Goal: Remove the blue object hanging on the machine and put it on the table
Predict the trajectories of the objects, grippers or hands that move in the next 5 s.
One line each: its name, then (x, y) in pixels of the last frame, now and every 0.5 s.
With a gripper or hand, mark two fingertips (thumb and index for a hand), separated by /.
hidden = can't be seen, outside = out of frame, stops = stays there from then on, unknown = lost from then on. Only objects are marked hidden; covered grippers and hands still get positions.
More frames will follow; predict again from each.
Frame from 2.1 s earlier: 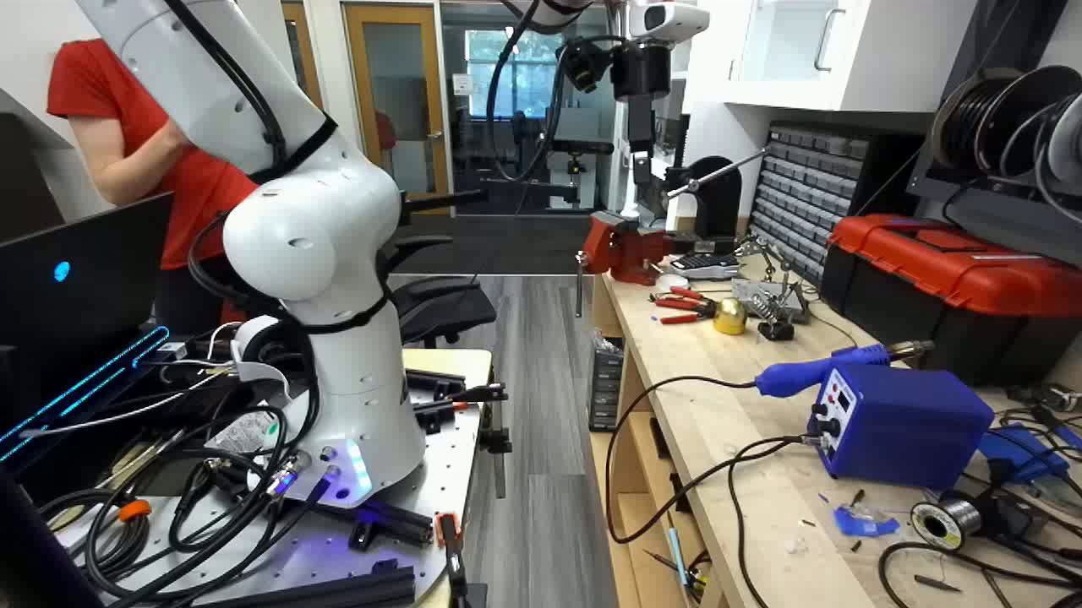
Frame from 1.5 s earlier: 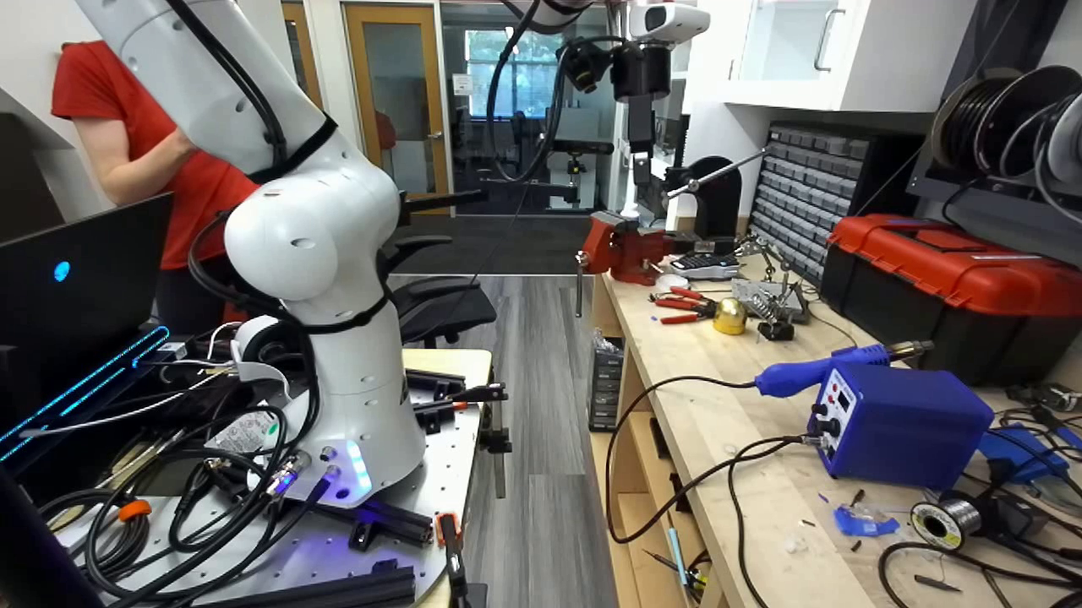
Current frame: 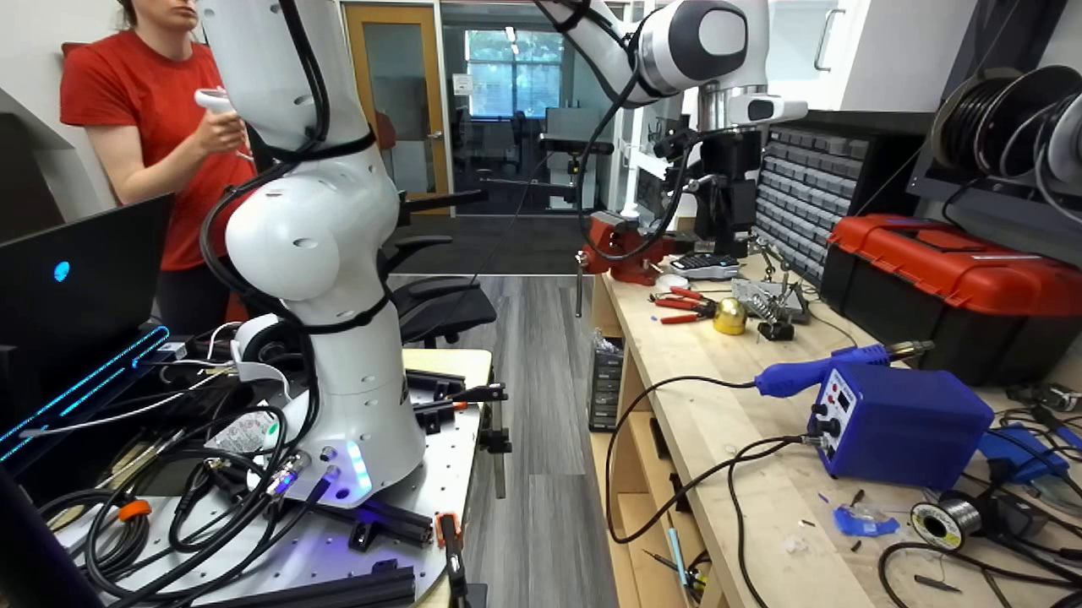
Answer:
human hand: (223, 111)/(243, 123) (219, 118)/(237, 127) (230, 131)/(248, 138) (242, 146)/(259, 152) (241, 141)/(258, 149) (235, 128)/(251, 136) (231, 120)/(248, 129) (236, 129)/(252, 137) (240, 138)/(256, 145) (244, 146)/(259, 153) (245, 153)/(260, 160)
gripper: (740, 257)/(726, 247) (740, 256)/(726, 247) (756, 276)/(739, 263) (795, 293)/(772, 277) (812, 303)/(789, 286) (811, 305)/(788, 288) (810, 327)/(787, 308) (818, 345)/(794, 325) (820, 349)/(798, 327) (824, 356)/(802, 333) (823, 372)/(801, 346)

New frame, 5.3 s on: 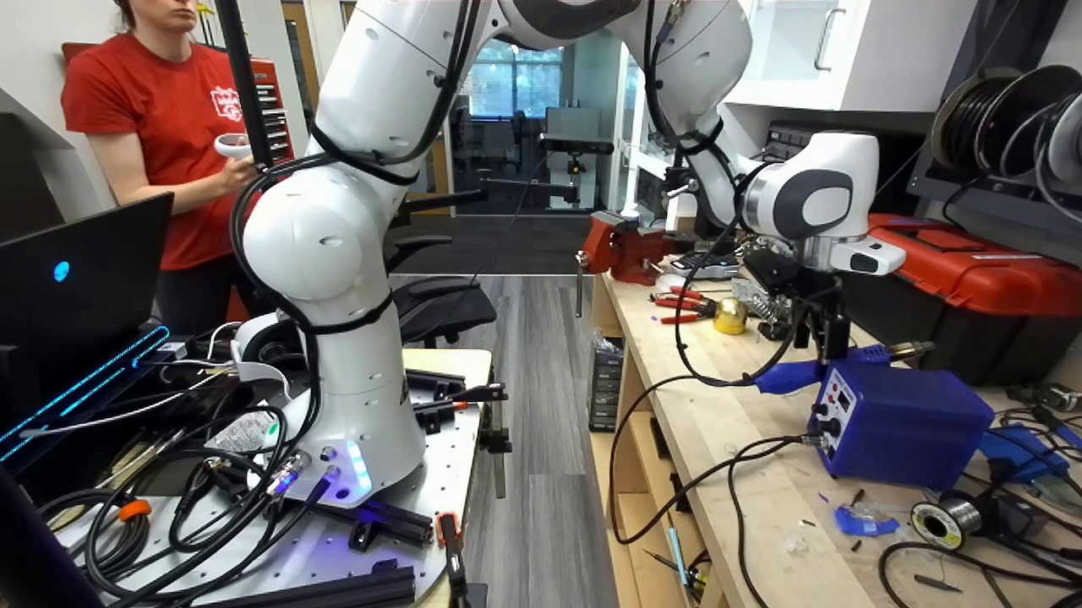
blue hot air gun: (833, 367) (833, 367) (832, 368) (832, 368) (832, 368) (832, 368) (833, 355) (825, 322) (793, 322) (770, 344) (758, 366)
human hand: (245, 157)/(260, 164) (240, 158)/(257, 165) (235, 158)/(253, 165) (228, 157)/(246, 163) (217, 153)/(236, 157) (199, 123)/(218, 127) (193, 98)/(213, 104) (214, 97)/(233, 105) (236, 117)/(254, 124) (252, 133)/(271, 137) (257, 135)/(277, 139)
gripper: (823, 375)/(802, 349) (830, 376)/(815, 358) (829, 378)/(811, 357) (827, 380)/(802, 356) (829, 380)/(816, 366) (830, 379)/(820, 368) (833, 367)/(821, 357) (831, 324)/(819, 316) (797, 321)/(786, 313) (774, 349)/(763, 340) (759, 376)/(748, 366)

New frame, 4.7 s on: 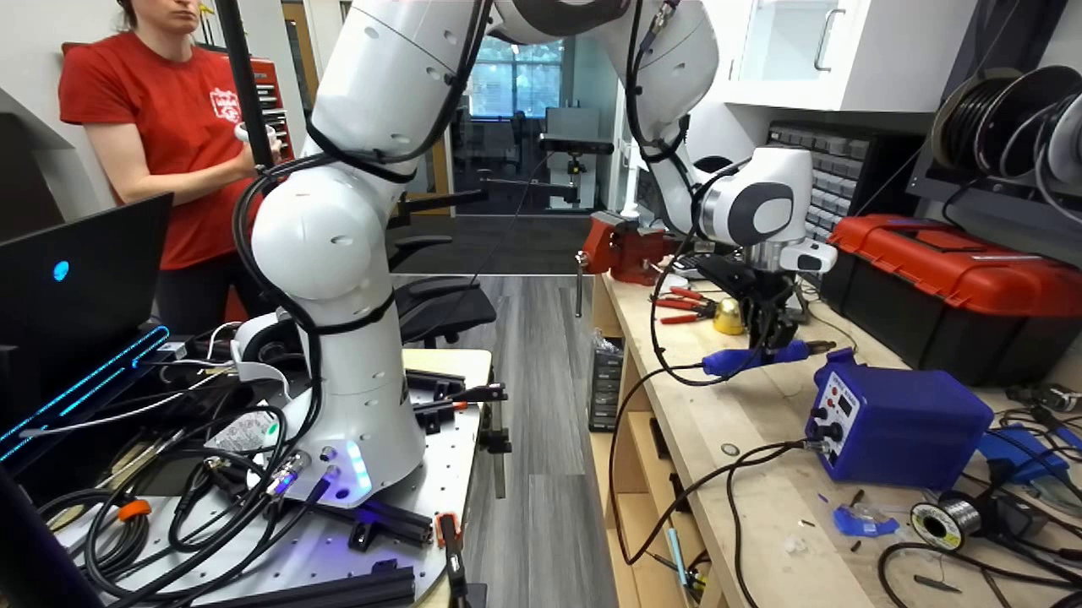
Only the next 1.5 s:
blue hot air gun: (762, 356) (753, 373) (739, 363) (739, 363)
human hand: (259, 139)/(279, 142) (254, 131)/(275, 136) (241, 123)/(259, 130) (235, 120)/(254, 128)

